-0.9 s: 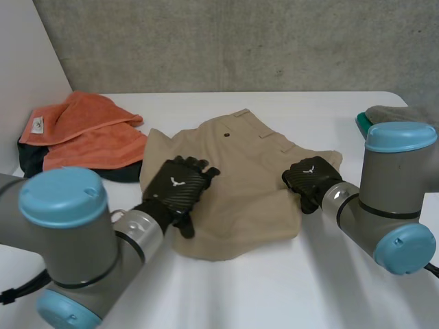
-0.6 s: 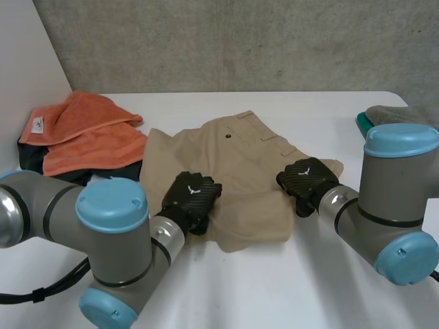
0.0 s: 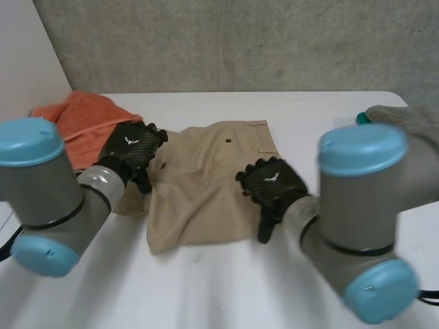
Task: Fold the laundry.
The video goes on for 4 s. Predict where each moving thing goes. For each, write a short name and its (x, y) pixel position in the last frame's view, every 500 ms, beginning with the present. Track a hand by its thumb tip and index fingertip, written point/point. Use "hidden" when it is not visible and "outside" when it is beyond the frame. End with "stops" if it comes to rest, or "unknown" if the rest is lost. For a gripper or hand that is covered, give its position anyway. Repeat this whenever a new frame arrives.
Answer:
khaki shorts: (204, 183) (204, 184) (204, 182) (190, 113) (222, 151) (216, 193) (214, 190) (213, 188) (218, 189)
left black-gloved robot hand: (147, 191)/(165, 138) (132, 263)/(146, 221) (157, 237)/(162, 215) (90, 46)/(99, 29) (103, 29)/(115, 10) (128, 135)/(138, 73) (152, 288)/(180, 229) (156, 288)/(182, 233) (155, 269)/(179, 222)
right black-gloved robot hand: (263, 241)/(238, 178) (301, 240)/(272, 195) (290, 219)/(270, 191) (328, 72)/(308, 38) (325, 48)/(314, 17) (314, 120)/(301, 64) (322, 205)/(294, 169) (320, 221)/(291, 187) (331, 223)/(303, 196)

